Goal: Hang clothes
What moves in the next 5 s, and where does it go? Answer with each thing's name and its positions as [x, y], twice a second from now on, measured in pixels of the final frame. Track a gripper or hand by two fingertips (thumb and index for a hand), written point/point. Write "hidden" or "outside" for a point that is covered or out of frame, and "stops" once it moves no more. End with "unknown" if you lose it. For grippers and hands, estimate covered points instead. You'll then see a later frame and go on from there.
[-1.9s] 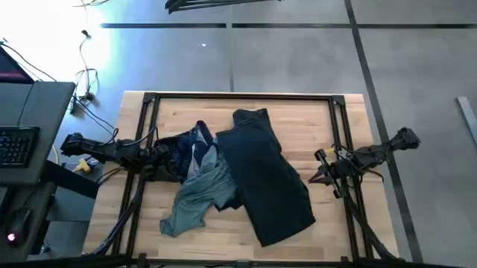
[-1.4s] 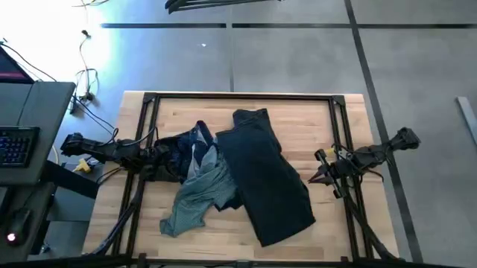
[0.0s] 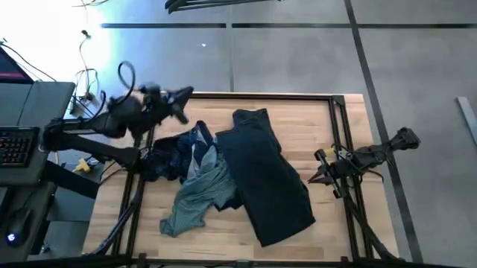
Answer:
light gray hanger: [218, 3] [218, 3] [218, 3] [218, 3] [218, 3] [218, 3] [218, 3] [215, 2] [230, 5] [236, 30] [226, 78]
gray hanger: [212, 2] [212, 2] [212, 2] [212, 2] [212, 2] [212, 2] [212, 2] [209, 1] hidden [227, 1] [238, 1]
left gripper: [193, 89]/[192, 88] [202, 44]/[195, 40] [181, 23]/[170, 17] [182, 19]/[173, 11] [183, 14]/[175, 4] [185, 16]/[179, 9] [187, 19]/[183, 16] [187, 15]/[185, 12] [189, 13]/[187, 10] [192, 24]/[191, 22] [196, 63]/[196, 60]
hand on the left: outside outside [143, 252]/[130, 244] [145, 235]/[132, 227] [148, 218]/[134, 210] [149, 217]/[136, 209] [150, 220]/[137, 212] [147, 228]/[136, 218] [139, 241]/[130, 229] [136, 248]/[127, 237] outside

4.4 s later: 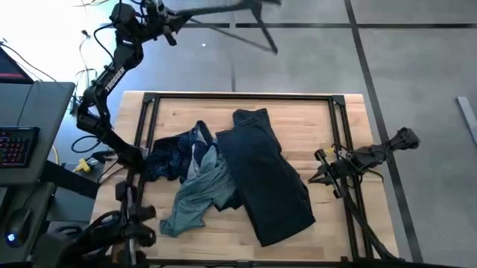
light gray hanger: [238, 19] [227, 75] [221, 89] [213, 98] [224, 111] [233, 132] [250, 171] [257, 146] [263, 126] stops
gray hanger: [224, 1] [238, 1] hidden [198, 1] [186, 0] hidden hidden hidden hidden hidden hidden
dark jeans: [265, 179] [265, 179] [268, 179] [271, 179] [271, 179] [273, 185] [277, 194] stops
left gripper: [191, 16]/[189, 13] [198, 58]/[198, 55] [187, 82]/[187, 79] [180, 124]/[180, 121] [186, 142]/[188, 139] [184, 162]/[187, 159] [188, 165]/[192, 163] [199, 140]/[204, 134] [209, 116]/[215, 106] [209, 88]/[213, 76] [183, 28]/[178, 18]
hand on the left: [136, 248]/[127, 237] outside outside outside outside outside outside outside outside outside [145, 221]/[131, 213]

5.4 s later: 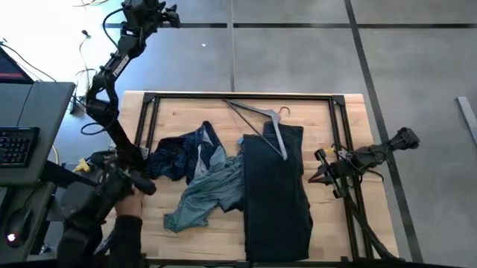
gray hanger: hidden hidden hidden [205, 2] [208, 2] [212, 2] [215, 2] [234, 46] [256, 101] [261, 126] [261, 124]
left gripper: [177, 13]/[175, 5] [176, 4]/[168, 0] [181, 8]/[175, 4] [186, 13]/[183, 8] [188, 13]/[185, 9] [190, 12]/[187, 8] [191, 11]/[189, 8] [201, 44]/[200, 41] [212, 86]/[213, 83] [221, 110]/[223, 106] [222, 110]/[225, 106]
hand on the left: [142, 189]/[129, 183] [142, 188]/[129, 181] [143, 194]/[131, 186] [144, 200]/[132, 192] [143, 208]/[132, 198] [142, 215]/[132, 205] [140, 223]/[132, 212] outside outside outside outside

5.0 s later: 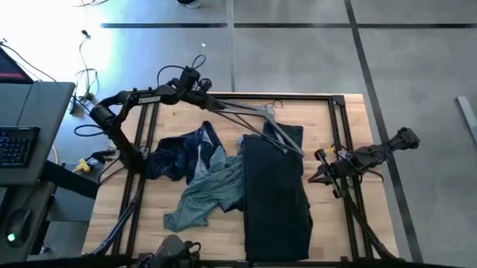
left gripper: [222, 110]/[225, 106] [199, 69]/[204, 62] [185, 26]/[183, 21] [182, 10]/[175, 8] [183, 5]/[174, 3] [183, 1]/[173, 0] [180, 0]/[171, 0] [178, 0]/[169, 0] [178, 1]/[169, 1] [188, 8]/[181, 7] [198, 15]/[193, 12]
hand on the left: outside [158, 232]/[145, 223] [157, 211]/[145, 203] [157, 191]/[145, 184] [158, 182]/[146, 175] [159, 174]/[147, 167] [160, 173]/[149, 167] [161, 173]/[150, 166] [162, 176]/[151, 170] [162, 198]/[151, 191] [162, 220]/[151, 213]

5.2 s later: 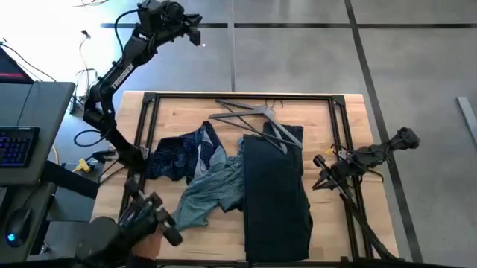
dark gray hanger: hidden hidden hidden hidden hidden hidden hidden [259, 1] [249, 1] [237, 3] [225, 6]
left gripper: [202, 18]/[198, 14] [205, 21]/[202, 17] [207, 23]/[205, 19] [208, 26]/[205, 23] [209, 30]/[206, 27] [209, 32]/[207, 29] [210, 32]/[208, 29] [212, 33]/[209, 30] [211, 34]/[209, 31] [198, 26]/[195, 23] [185, 19]/[181, 16]
right gripper: [312, 189]/[312, 188] [327, 137]/[328, 136] [324, 84]/[326, 82] [300, 39]/[303, 36] [285, 10]/[290, 6] [280, 1]/[288, 0] [277, 1]/[283, 0] [269, 6]/[273, 1] [264, 3]/[266, 1] [267, 5]/[268, 2] [269, 7]/[271, 4]
hand on the left: [162, 229]/[151, 222] [165, 245]/[155, 239] [167, 257]/[157, 250] [168, 260]/[158, 253] [170, 261]/[159, 254] outside outside outside outside outside outside
hand on the right: outside outside outside outside [308, 217]/[319, 206] [307, 192]/[317, 183] [305, 186]/[315, 176] [302, 194]/[310, 183] [293, 202]/[301, 191] [300, 224]/[307, 213] [306, 246]/[313, 235]

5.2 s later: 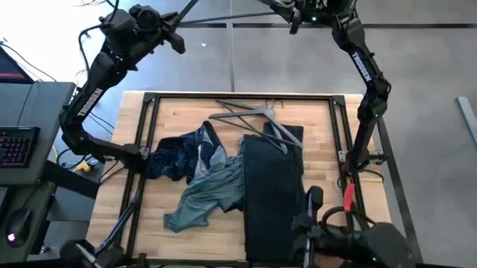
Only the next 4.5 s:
dark gray hanger: [220, 7] [224, 24] [231, 65] [243, 91] [247, 112] [249, 117] stops
left gripper: [180, 16]/[176, 13] [179, 17]/[175, 13] [177, 22]/[174, 18] [176, 25]/[173, 22] [177, 25]/[174, 22] [183, 32]/[180, 29] [188, 64]/[187, 60] [192, 121]/[196, 116] [197, 145]/[204, 138] [200, 147]/[206, 140]
right gripper: [271, 7]/[272, 4] [266, 13]/[268, 10] [267, 44]/[267, 41] [276, 74]/[276, 71] [285, 108]/[285, 105] [291, 120]/[292, 109] [296, 118]/[297, 105] [290, 126]/[292, 108] [287, 140]/[287, 120] [287, 150]/[283, 132]

